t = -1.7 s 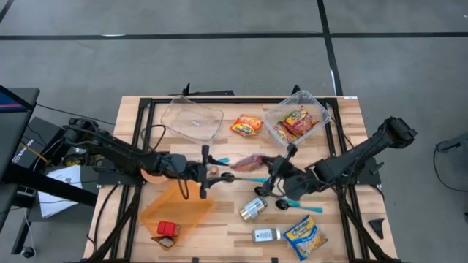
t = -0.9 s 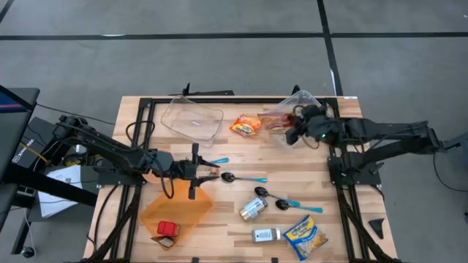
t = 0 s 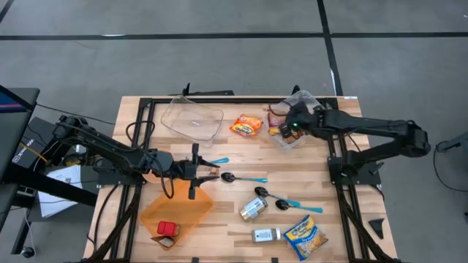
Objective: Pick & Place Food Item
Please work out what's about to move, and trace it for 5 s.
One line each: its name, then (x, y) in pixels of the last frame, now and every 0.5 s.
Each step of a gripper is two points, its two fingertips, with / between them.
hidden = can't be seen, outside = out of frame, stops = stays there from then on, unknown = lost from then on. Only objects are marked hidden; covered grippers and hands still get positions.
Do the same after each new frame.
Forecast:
robot's left gripper: (221, 168)/(220, 176) (221, 168)/(220, 176) (221, 168)/(220, 176) (221, 168)/(220, 176) (221, 170)/(220, 178) (221, 170)/(220, 178) (221, 170)/(220, 178) (220, 171)/(219, 179) (219, 175)/(218, 184) (219, 175)/(218, 183) (224, 187)/(223, 196)
robot's right gripper: (292, 118)/(292, 118) (295, 123)/(295, 123) (295, 124)/(298, 123) (282, 122)/(289, 118) (278, 126)/(283, 123) (280, 124)/(285, 121) (275, 122)/(280, 120) (272, 131)/(275, 127) (268, 184)/(269, 177) (276, 191)/(277, 183) (275, 190)/(276, 183)

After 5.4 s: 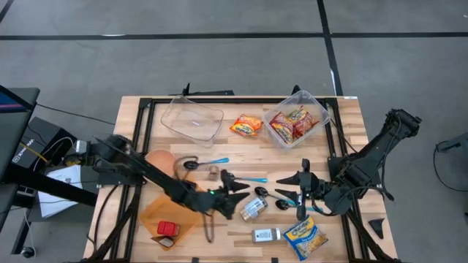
orange snack bag: (246, 126) (246, 126) (246, 126) (246, 126) (247, 126) (248, 125) (249, 125) (252, 138) (250, 155) (235, 172) (225, 185)
robot's left gripper: (249, 186)/(249, 192) (256, 149)/(258, 155) (255, 143)/(256, 149) (253, 139)/(253, 145) (254, 133)/(255, 138) (250, 129)/(251, 135) (250, 134)/(250, 134) (255, 146)/(255, 146) (250, 159)/(250, 159) (234, 165)/(234, 165) (200, 181)/(200, 181)
robot's right gripper: (275, 190)/(276, 183) (275, 190)/(276, 183) (275, 190)/(276, 183) (275, 190)/(276, 183) (275, 190)/(276, 183) (275, 190)/(276, 183) (275, 190)/(276, 183) (275, 191)/(276, 183) (275, 191)/(276, 183) (275, 190)/(276, 183) (257, 189)/(258, 181)

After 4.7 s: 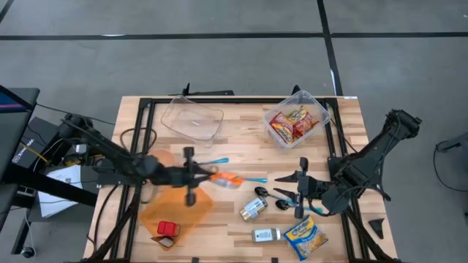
orange snack bag: (226, 180) (224, 189) (223, 198) (221, 198) (220, 195) (221, 194) (222, 192) (228, 185) (238, 176) (260, 158) (277, 131)
robot's left gripper: (217, 174)/(217, 174) (200, 182)/(200, 182) (213, 189)/(213, 189) (214, 184)/(214, 184) (213, 185)/(213, 185) (214, 185)/(214, 185) (214, 185)/(214, 186) (211, 160)/(215, 168) (200, 157)/(205, 165) (184, 174)/(188, 183) (184, 177)/(187, 185)
robot's right gripper: (273, 188)/(274, 181) (248, 196)/(248, 187) (231, 202)/(231, 185) (231, 207)/(230, 190) (227, 201)/(228, 184) (228, 199)/(228, 190) (228, 195)/(228, 194) (230, 192)/(230, 192) (243, 183)/(243, 183) (263, 164)/(263, 164) (282, 128)/(282, 128)

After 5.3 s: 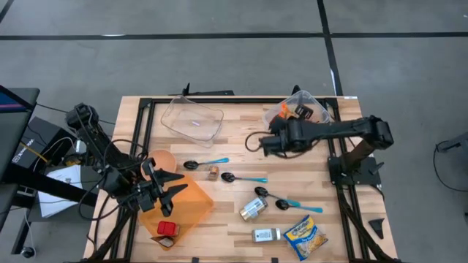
orange snack bag: (288, 115) hidden (307, 115) (307, 116) (308, 118) (306, 120) stops
robot's right gripper: (290, 118)/(290, 118) (301, 109)/(301, 109) (306, 109)/(306, 109) (309, 110)/(309, 110) (309, 112)/(309, 112) (301, 117)/(305, 113) (300, 112)/(307, 107) (308, 119)/(308, 118) (307, 119)/(307, 119) (303, 117)/(303, 117) (283, 152)/(283, 152)

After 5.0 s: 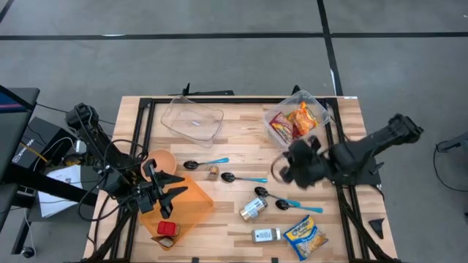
blue snack bag: (305, 237) (305, 237) (305, 237) (305, 237) (305, 237) (305, 237) (305, 237) (305, 237) (306, 236) (305, 229) (289, 218)
robot's left gripper: (185, 180)/(187, 187) (185, 180)/(187, 188) (185, 180)/(187, 187) (186, 183)/(189, 190) (195, 178)/(198, 185) (202, 176)/(204, 182) (203, 175)/(205, 182) (203, 176)/(205, 182) stops
robot's right gripper: (283, 152)/(283, 152) (282, 191)/(282, 191) (272, 212)/(273, 209) (267, 215)/(272, 207) (276, 232)/(285, 224) (282, 243)/(291, 236) (285, 239)/(293, 232) (291, 238)/(298, 232) (296, 236)/(297, 236) (304, 224)/(304, 223) (284, 216)/(284, 216)

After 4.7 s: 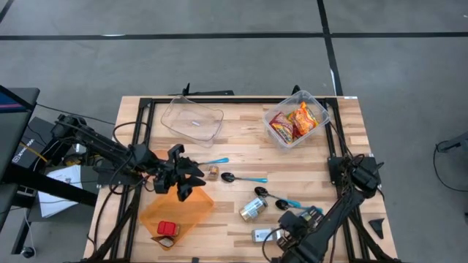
blue snack bag: (305, 225) (278, 213) (257, 198) (242, 182) (223, 175) (210, 167) (218, 140) (253, 123) (288, 106) (303, 117) (298, 123)
robot's left gripper: (205, 177)/(206, 184) (205, 182)/(205, 190) (198, 205)/(196, 213) (186, 226)/(181, 233) (194, 222)/(190, 230) (197, 216)/(193, 224) stops
robot's right gripper: (297, 221)/(297, 221) (273, 210)/(273, 210) (257, 196)/(257, 196) (251, 178)/(251, 178) (218, 168)/(218, 168) (209, 184)/(209, 184) (220, 135)/(220, 135) (275, 88)/(275, 88) (296, 89)/(296, 89) (306, 106)/(306, 106) (290, 122)/(290, 122)

